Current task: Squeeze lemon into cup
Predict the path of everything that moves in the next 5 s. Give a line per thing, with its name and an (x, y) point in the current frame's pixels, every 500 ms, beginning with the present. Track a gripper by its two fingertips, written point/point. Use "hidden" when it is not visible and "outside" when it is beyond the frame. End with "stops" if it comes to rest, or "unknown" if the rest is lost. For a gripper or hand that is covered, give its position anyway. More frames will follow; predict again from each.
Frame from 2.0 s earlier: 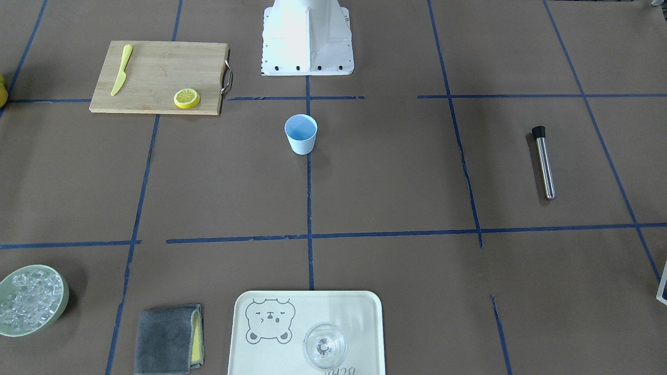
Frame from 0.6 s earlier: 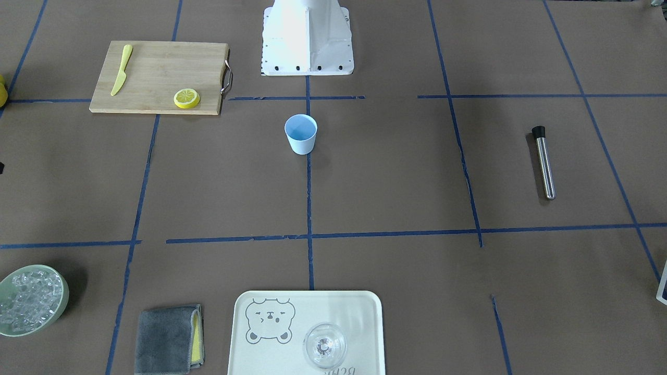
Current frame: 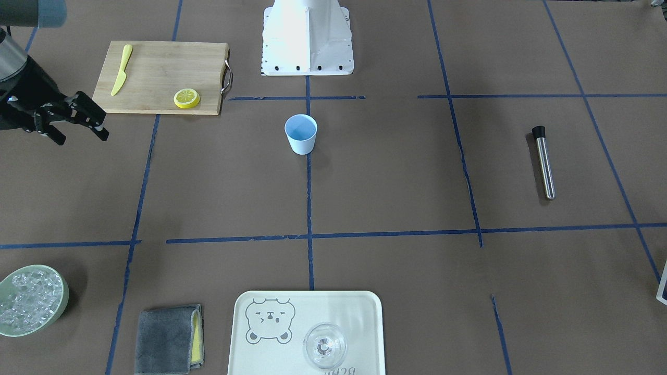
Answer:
robot's right gripper: (105, 139)/(65, 143) (172, 108)/(136, 109) (201, 92)/(168, 92) (202, 93)/(170, 93) (201, 96)/(168, 96) (201, 96)/(169, 96) (201, 97)/(173, 96) (199, 97)/(178, 97) (199, 96)/(179, 96) (200, 95)/(180, 95) (202, 88)/(181, 89)

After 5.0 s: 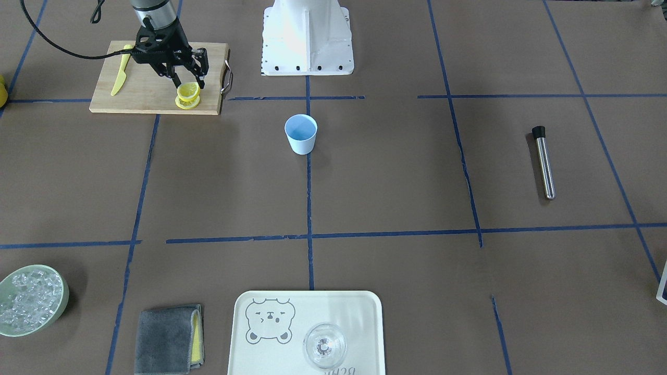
lemon slice: (188, 90) (222, 95) (256, 101) (290, 107) (297, 114) (301, 121) (302, 126) (302, 132) stops
robot's left gripper: outside outside outside outside outside outside outside outside outside outside outside/(628, 130)
robot's right gripper: (202, 88)/(181, 88) (203, 88)/(182, 88) (251, 92)/(229, 91) (303, 104)/(282, 102) (313, 110)/(293, 107) (315, 118)/(294, 116) (315, 120)/(293, 118) (319, 119)/(284, 115) (284, 118)/(246, 114) (221, 130)/(177, 127) (151, 134)/(102, 137)

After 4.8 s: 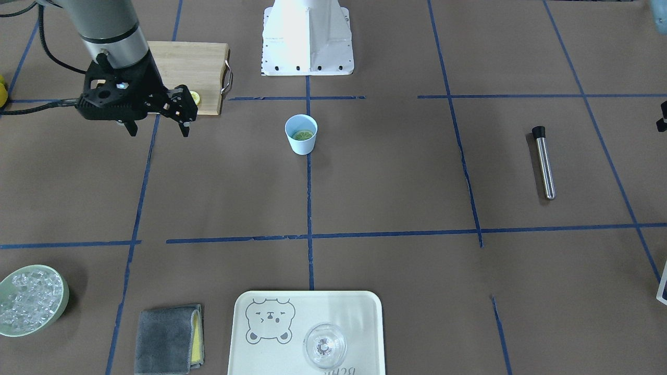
steel muddler with black tip: (544, 162) (544, 162) (544, 162) (544, 162) (544, 163) (547, 163) (550, 164) (553, 165) (557, 169) (509, 161) (454, 151)
robot's left gripper: outside/(660, 129) (619, 149)/(579, 142) (593, 172)/(558, 166) (574, 179)/(540, 174) (566, 179)/(533, 175) (557, 178)/(532, 176) (547, 177)/(537, 176) (561, 180)/(550, 178) (570, 183)/(555, 181) (516, 187)/(500, 182) (452, 173)/(437, 165)
robot's right gripper: (186, 134)/(138, 133) (90, 136)/(39, 142) outside outside outside outside outside outside outside outside outside

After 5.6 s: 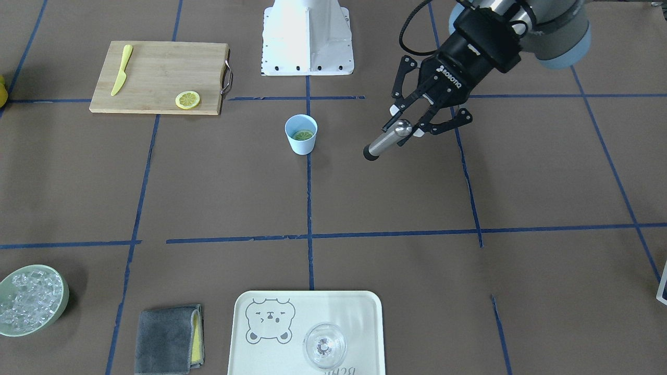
steel muddler with black tip: (388, 140) (359, 128) (331, 117) (308, 109) (307, 112) (305, 115) (304, 118) (303, 115) (304, 109) (304, 104) (355, 107)
robot's left gripper: (396, 145)/(383, 133) (345, 130)/(333, 120) (322, 115)/(311, 105) (312, 108)/(302, 99) (310, 111)/(299, 102) (309, 116)/(299, 107) (306, 118)/(296, 110) (305, 119)/(295, 111) (301, 110)/(291, 101) (305, 101)/(295, 91) (342, 121)/(332, 111)

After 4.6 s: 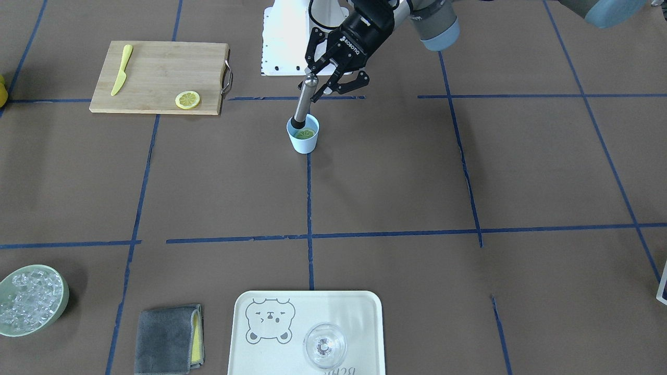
steel muddler with black tip: (304, 102) (372, 108) (440, 114) (484, 121) (501, 129) (511, 136) (519, 144) (527, 152) (529, 157) stops
robot's left gripper: (309, 101)/(299, 91) (357, 128)/(346, 118) (443, 132)/(433, 125) (502, 133)/(493, 131) (512, 140)/(502, 139) (523, 156)/(512, 156) (528, 163)/(517, 163) (537, 166)/(526, 166) (543, 168)/(528, 169) (556, 171)/(519, 173) (583, 185)/(543, 185)

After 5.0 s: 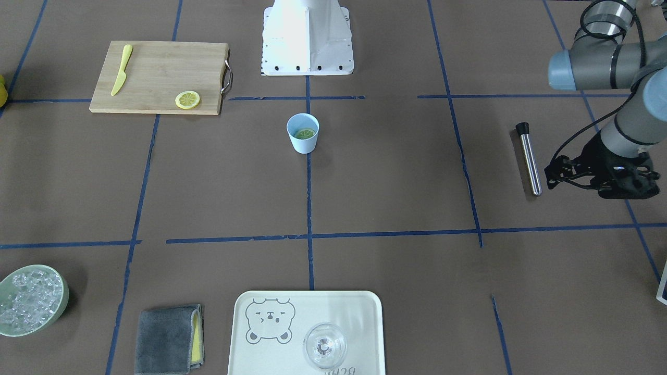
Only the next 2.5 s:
robot's left gripper: (589, 186)/(549, 186) outside/(639, 180) outside outside stops

